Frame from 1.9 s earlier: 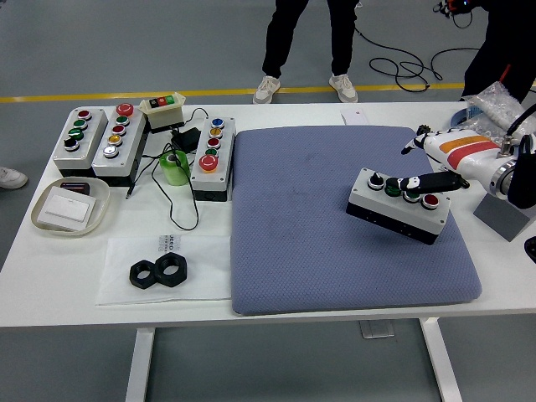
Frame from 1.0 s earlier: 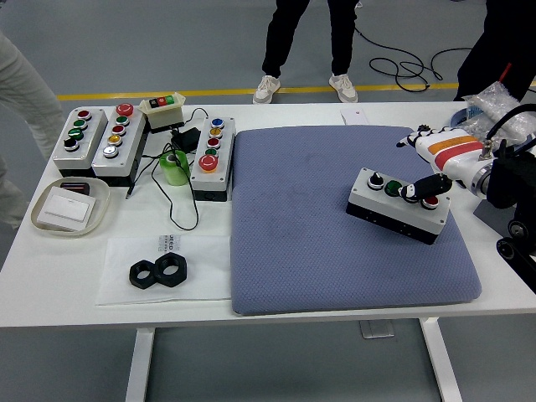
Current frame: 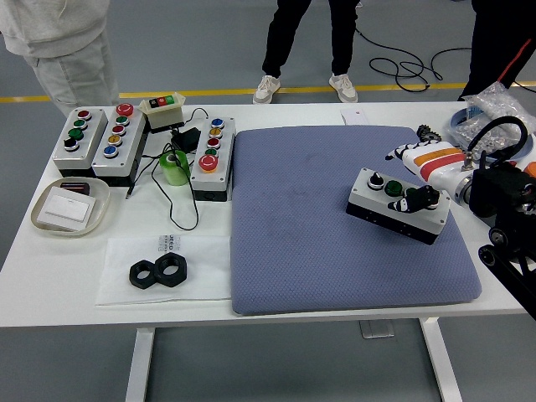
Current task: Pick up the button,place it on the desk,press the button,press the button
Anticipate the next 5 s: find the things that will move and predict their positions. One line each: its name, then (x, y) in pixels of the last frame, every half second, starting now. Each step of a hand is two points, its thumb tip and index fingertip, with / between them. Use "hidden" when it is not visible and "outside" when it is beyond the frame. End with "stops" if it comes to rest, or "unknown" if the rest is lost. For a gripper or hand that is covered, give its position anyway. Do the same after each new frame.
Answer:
grey four-button control box: (399, 206) (399, 206) (399, 206) (399, 206) (399, 206) (398, 206) (397, 207) (396, 206) (396, 202) (394, 197) (385, 205)
white robot hand: (389, 206)/(387, 158) (378, 208)/(377, 161) (368, 208)/(371, 163) (367, 210)/(374, 167) (374, 215)/(384, 173) (381, 219)/(390, 176) (380, 221)/(388, 176) (379, 219)/(387, 175) (379, 217)/(387, 171) (378, 214)/(382, 167) (373, 225)/(367, 176)

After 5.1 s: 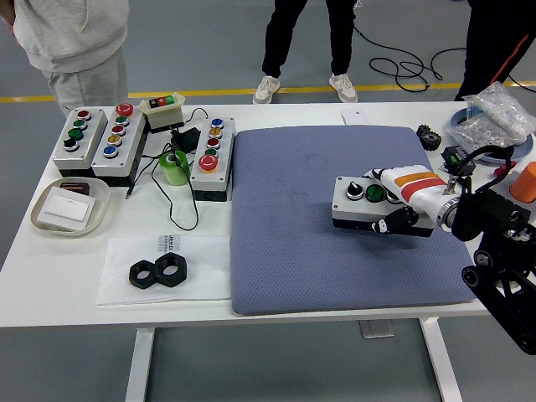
grey four-button control box: (384, 206) (374, 221) (354, 224) (344, 232) (342, 239) (344, 244) stops
white robot hand: (372, 226)/(365, 178) (365, 242)/(350, 193) (347, 246)/(328, 197) (338, 254)/(318, 205) (336, 261)/(316, 211) (337, 266)/(318, 217) (340, 268)/(321, 219) (342, 269)/(320, 217) (337, 265)/(315, 208) (347, 241)/(327, 177) (386, 201)/(362, 146)

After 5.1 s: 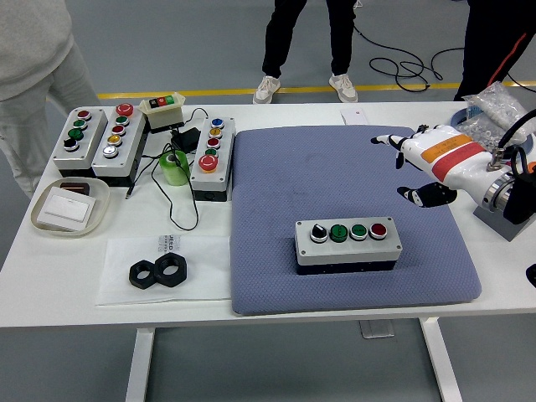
white robot hand: (399, 190)/(373, 141) (431, 173)/(409, 152) (444, 199)/(430, 196) (430, 219)/(418, 219) (430, 234)/(408, 224) (417, 235)/(394, 227) (400, 232)/(377, 224) (395, 240)/(376, 227) (399, 237)/(379, 226) (399, 240)/(379, 228) (395, 240)/(375, 229)
human hand with bracelet: outside outside outside outside outside outside outside outside outside (223, 93)/(233, 106) (274, 174)/(281, 193)

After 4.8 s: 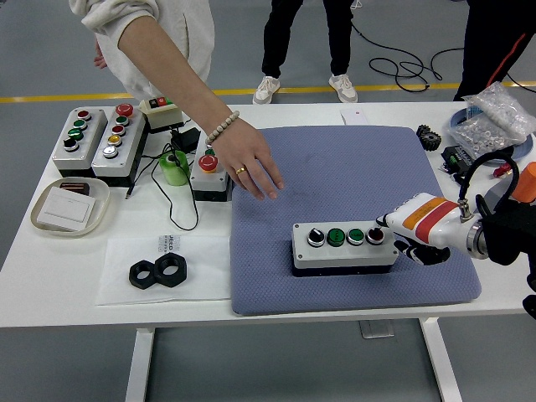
white robot hand: (395, 244)/(377, 230) (395, 235)/(372, 227) (404, 187)/(379, 173) (424, 178)/(401, 146) (408, 168)/(401, 146) (405, 168)/(400, 154) (409, 188)/(406, 171) (424, 187)/(423, 170) (429, 189)/(428, 171) (433, 190)/(433, 173) (435, 191)/(435, 175)
human hand with bracelet: (273, 168)/(281, 187) (276, 182)/(281, 202) (277, 182)/(282, 210) (285, 199)/(278, 226) (298, 210)/(293, 248) (301, 219)/(300, 262) (281, 170)/(266, 206) (23, 40)/(28, 67) outside outside outside

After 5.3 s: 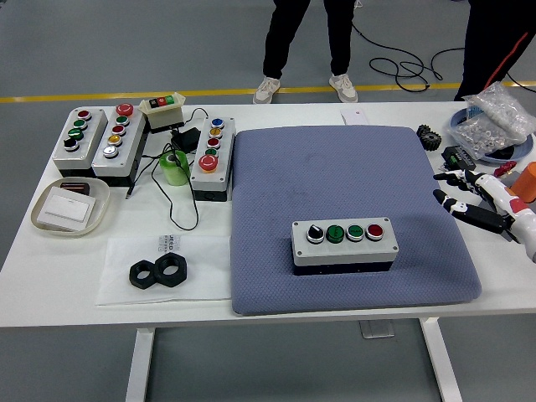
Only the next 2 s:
white robot hand: (435, 193)/(435, 177) (438, 188)/(438, 173) (437, 187)/(437, 171) (435, 184)/(435, 167) (438, 182)/(438, 164)

